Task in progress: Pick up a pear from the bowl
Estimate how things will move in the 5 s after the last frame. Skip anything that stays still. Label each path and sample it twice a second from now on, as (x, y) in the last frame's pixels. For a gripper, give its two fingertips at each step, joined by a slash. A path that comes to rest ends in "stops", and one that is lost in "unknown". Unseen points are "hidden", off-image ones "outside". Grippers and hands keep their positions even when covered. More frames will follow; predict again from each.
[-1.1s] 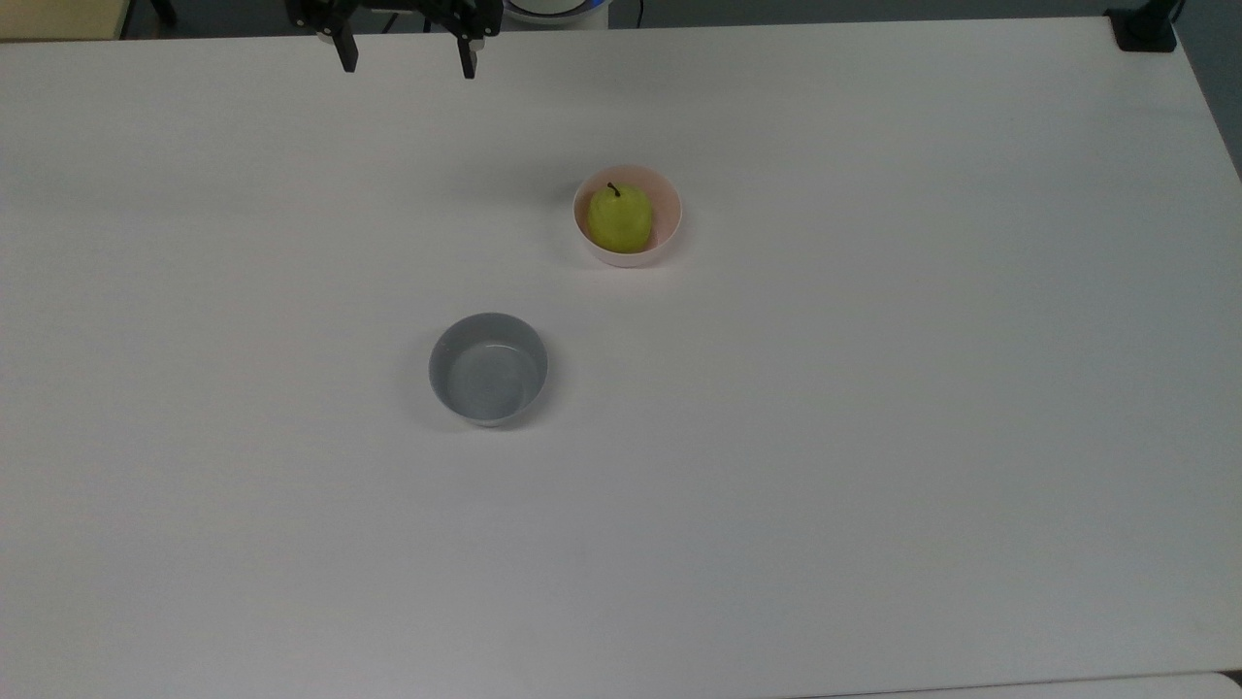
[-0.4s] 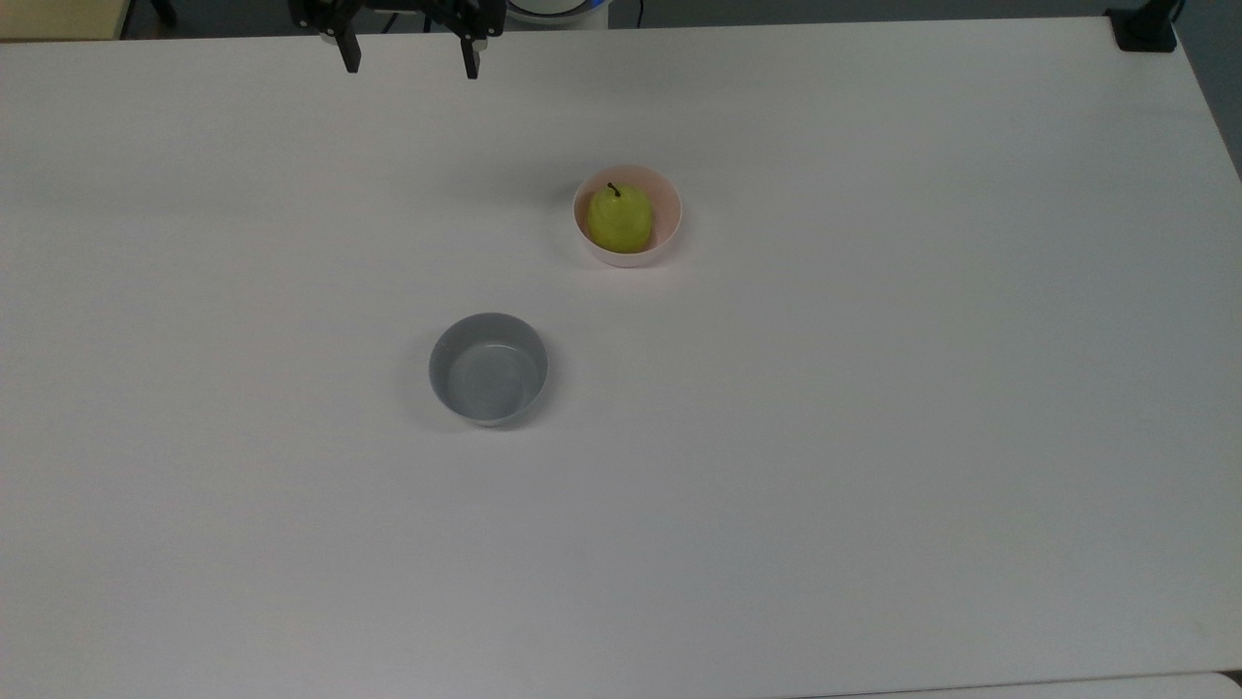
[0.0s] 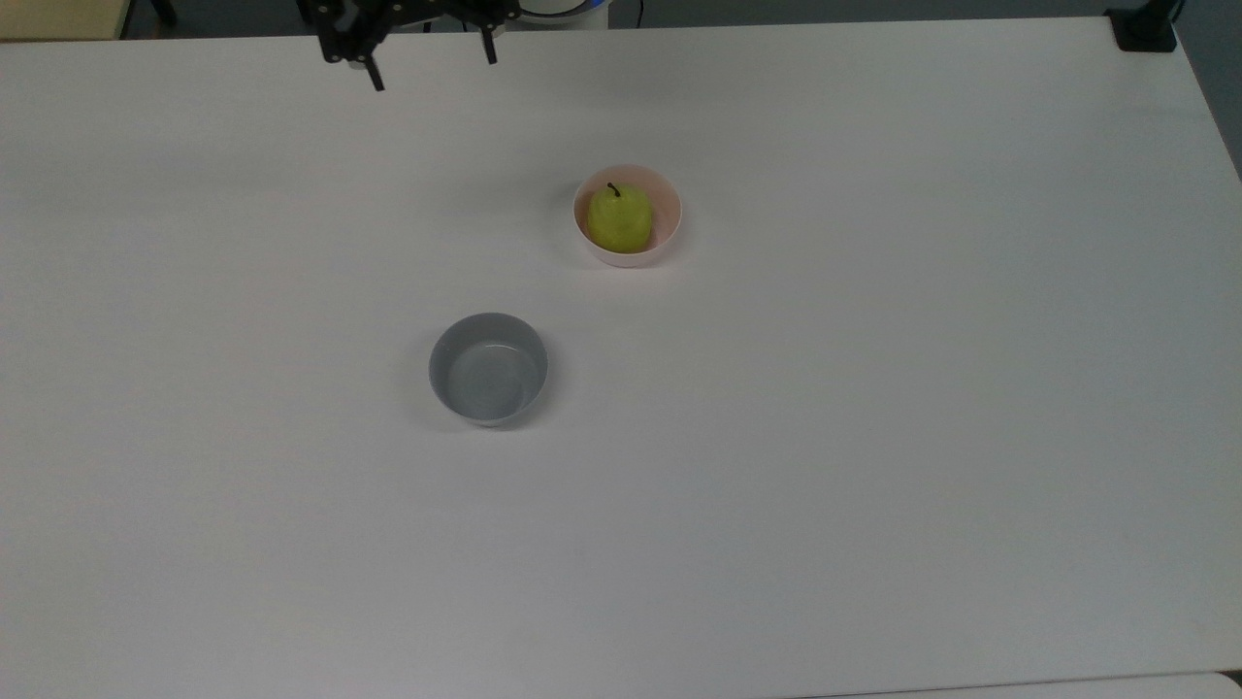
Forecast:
green pear: (619, 219) (619, 219) (619, 219) (621, 221) (620, 216) (607, 189) (449, 135) (283, 123) (271, 217) (293, 249) (291, 249)
black robot gripper: (378, 89)/(493, 62) (533, 141)/(629, 116) (583, 189)/(669, 178) (592, 216)/(652, 207) (592, 216)/(648, 208) (578, 187)/(637, 179) (411, 133)/(480, 125) (240, 121)/(311, 113) (231, 216)/(294, 211) (254, 244)/(315, 243) (242, 241)/(320, 241)

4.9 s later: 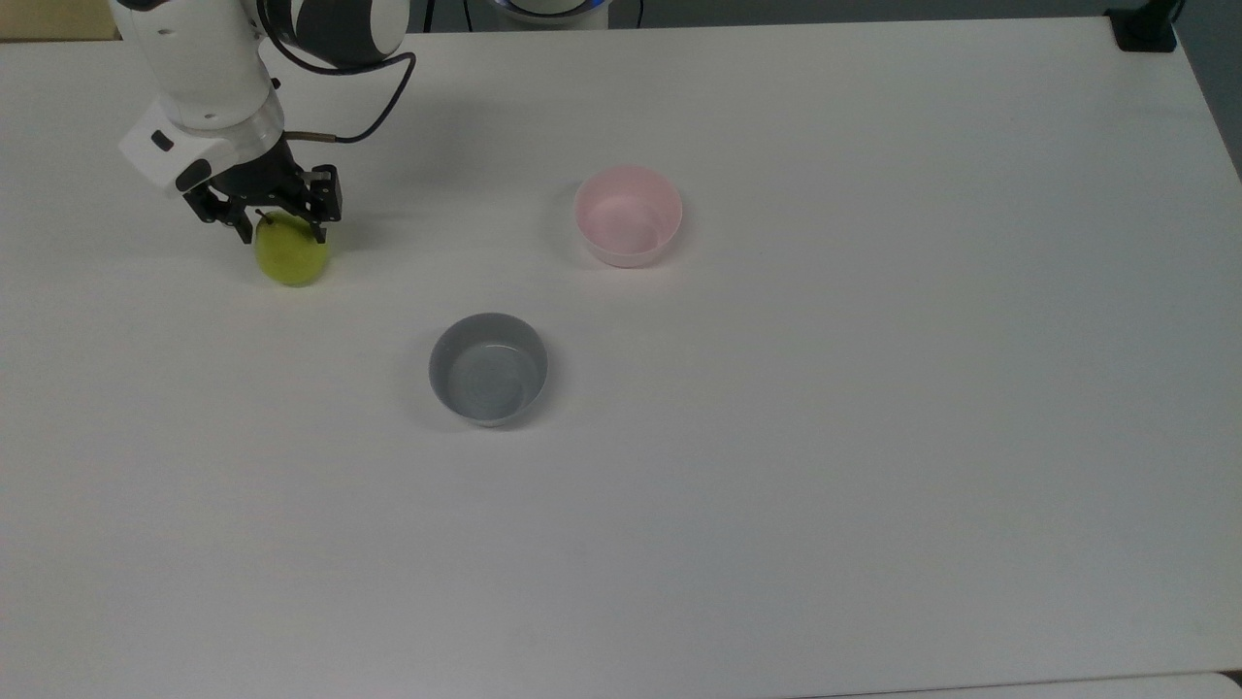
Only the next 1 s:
black robot gripper: (246, 243)/(320, 243) (221, 232)/(317, 235) (221, 125)/(330, 135)

